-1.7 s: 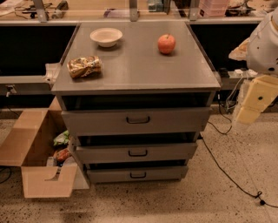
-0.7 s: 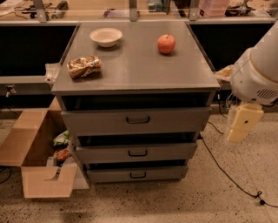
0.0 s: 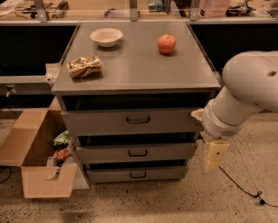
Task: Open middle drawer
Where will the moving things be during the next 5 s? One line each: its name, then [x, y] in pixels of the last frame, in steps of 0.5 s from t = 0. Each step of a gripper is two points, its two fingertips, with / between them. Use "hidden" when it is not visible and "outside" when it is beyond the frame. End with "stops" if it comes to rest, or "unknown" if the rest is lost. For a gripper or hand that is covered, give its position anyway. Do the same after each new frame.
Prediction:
robot gripper: [191, 114]/[208, 170] [188, 126]/[205, 179] [186, 132]/[203, 183] [183, 134]/[199, 184] [175, 139]/[192, 186] [170, 143]/[186, 188] [168, 145]/[182, 187] [166, 145]/[176, 185] [166, 145]/[175, 184] [164, 142]/[173, 180] [161, 139]/[170, 176]

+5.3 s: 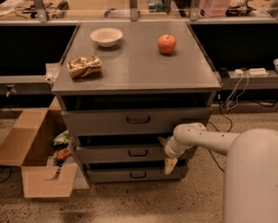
gray drawer with black handle: [137, 152] [137, 152] [137, 152] [137, 153] [137, 155] [137, 157] stops
robot gripper: [158, 138]/[167, 174] [157, 140]/[163, 166] [156, 142]/[158, 156] [156, 143]/[158, 156] [156, 147]/[157, 158] [155, 150]/[157, 160] [155, 151]/[157, 161] [154, 142]/[163, 173] [153, 139]/[165, 178] [155, 142]/[165, 181] [157, 150]/[164, 184]

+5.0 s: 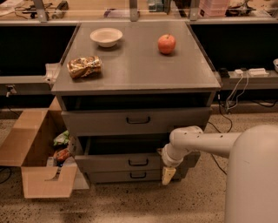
gray drawer with black handle: [137, 158] [137, 159] [138, 161] [138, 162] stops
robot gripper: [157, 150]/[164, 184] [158, 152]/[160, 176] [158, 155]/[159, 167] [158, 157]/[159, 168] [158, 158]/[159, 169] [158, 159]/[159, 170] [158, 159]/[159, 170] [157, 159]/[162, 182] [156, 158]/[166, 187] [155, 157]/[169, 193] [155, 159]/[167, 190]

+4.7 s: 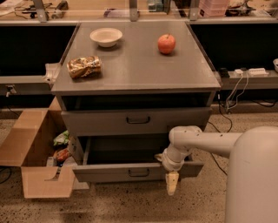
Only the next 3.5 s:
gray drawer with black handle: [138, 163] [138, 164] [138, 165] [138, 167] [139, 168] stops
robot gripper: [155, 156]/[171, 194] [155, 161]/[166, 187] [155, 165]/[160, 180] [155, 169]/[160, 181] [156, 172]/[160, 182] [156, 173]/[160, 183] stops

